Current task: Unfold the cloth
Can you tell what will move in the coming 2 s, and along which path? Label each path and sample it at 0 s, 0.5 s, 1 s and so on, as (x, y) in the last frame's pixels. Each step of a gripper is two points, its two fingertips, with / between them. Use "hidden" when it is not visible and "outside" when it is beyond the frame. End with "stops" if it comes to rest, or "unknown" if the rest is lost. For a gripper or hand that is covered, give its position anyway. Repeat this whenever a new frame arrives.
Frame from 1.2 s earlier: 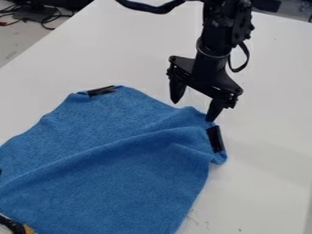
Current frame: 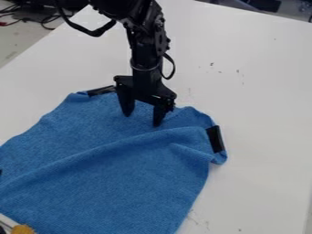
blue cloth: (108, 168) (109, 163) (110, 160) (106, 159) (101, 157)
black robot gripper: (127, 116)/(156, 127) (132, 103)/(159, 113) (134, 91)/(160, 102) (127, 88)/(154, 99) (111, 84)/(139, 97)

